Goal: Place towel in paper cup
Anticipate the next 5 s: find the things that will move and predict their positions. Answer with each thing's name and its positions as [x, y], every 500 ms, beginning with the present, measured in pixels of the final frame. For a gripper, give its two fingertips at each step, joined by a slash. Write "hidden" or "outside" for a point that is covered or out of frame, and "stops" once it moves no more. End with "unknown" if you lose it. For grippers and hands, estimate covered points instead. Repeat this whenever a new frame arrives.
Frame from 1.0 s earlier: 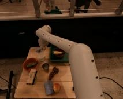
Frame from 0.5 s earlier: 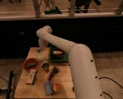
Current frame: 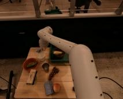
gray towel: [40, 50] [40, 52] [39, 54] stops
robot's right gripper: [43, 50]/[43, 50] [42, 52]/[42, 52] [41, 54]/[40, 53] [43, 56]/[38, 52] [46, 57]/[36, 50] [46, 56]/[36, 50] [46, 56]/[36, 50] stops

